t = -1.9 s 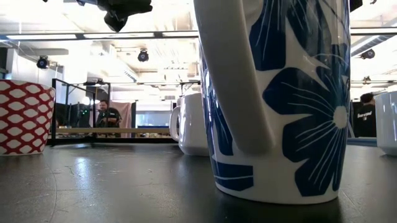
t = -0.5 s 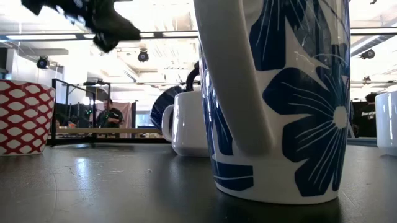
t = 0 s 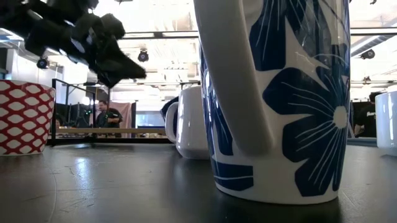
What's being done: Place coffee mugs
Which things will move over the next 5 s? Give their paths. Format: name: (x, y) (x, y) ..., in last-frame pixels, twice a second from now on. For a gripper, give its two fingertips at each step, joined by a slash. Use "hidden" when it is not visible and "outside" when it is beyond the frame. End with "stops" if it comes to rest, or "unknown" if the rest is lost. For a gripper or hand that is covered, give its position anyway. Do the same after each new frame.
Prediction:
left gripper: (146, 76)/(145, 71) (165, 75)/(164, 70) (181, 88)/(180, 82) (196, 102)/(194, 95) (194, 114)/(198, 108) (197, 114)/(205, 109) (200, 116)/(205, 111) (201, 118)/(206, 114) (193, 116)/(200, 112) (181, 118)/(193, 114) (180, 119)/(192, 115)

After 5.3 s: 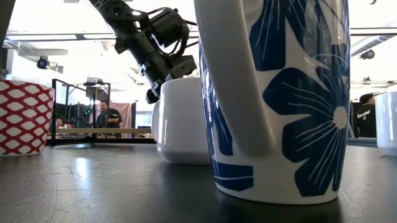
left gripper: (181, 118)/(193, 115) (170, 104)/(182, 102) (151, 102)/(170, 98) (144, 97)/(160, 99) (145, 98)/(161, 97) (145, 98)/(158, 96) (142, 95)/(151, 94) (139, 93)/(145, 91) (151, 100)/(156, 99) (161, 103)/(166, 101) (169, 101)/(175, 99)

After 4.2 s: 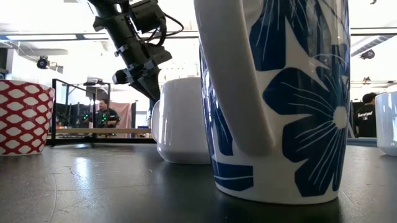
left gripper: (156, 103)/(161, 102) (164, 102)/(170, 100) (172, 100)/(179, 98) (178, 99)/(185, 97) (177, 99)/(184, 96) (177, 99)/(185, 97) (179, 100)/(187, 97) (180, 103)/(188, 100) (174, 102)/(184, 99) (171, 101)/(182, 99) (173, 88)/(181, 85)

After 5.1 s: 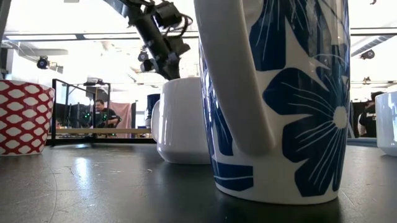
left gripper: (174, 84)/(181, 82) (170, 86)/(176, 83) (166, 87)/(171, 85) (161, 89)/(167, 86) (161, 92)/(167, 90) (161, 95)/(167, 94) (169, 94)/(176, 93) (180, 97)/(186, 95) (183, 97)/(189, 96) (185, 97)/(191, 95) (187, 95)/(194, 94)

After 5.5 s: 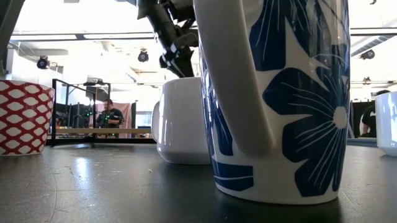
red and white patterned mug: (18, 117) (18, 117) (18, 117) (18, 117) (18, 117) (18, 117) (20, 118) (58, 110) (84, 103) (91, 101) (94, 107)
left gripper: (189, 83)/(195, 81) (174, 67)/(180, 61) (142, 64)/(148, 58) (66, 69)/(71, 63) (21, 72)/(27, 70) (22, 85)/(18, 83) (27, 92)/(23, 88) (65, 89)/(63, 85) (89, 87)/(87, 84) (96, 87)/(95, 83) (100, 94)/(98, 90)
right gripper: outside outside (325, 35)/(322, 29) (328, 62)/(324, 57) (328, 66)/(324, 60) stops

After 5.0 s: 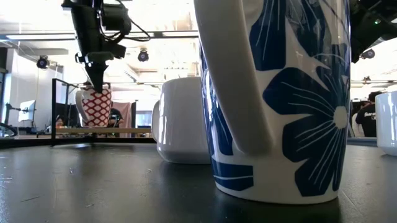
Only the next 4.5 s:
left gripper: (100, 94)/(98, 90) (102, 90)/(99, 88) (104, 87)/(100, 86) (103, 84)/(98, 85) (94, 89)/(90, 89) (86, 98)/(83, 98) (86, 99)/(83, 98) (86, 99)/(82, 98) (82, 99)/(78, 98) (81, 101)/(77, 100)

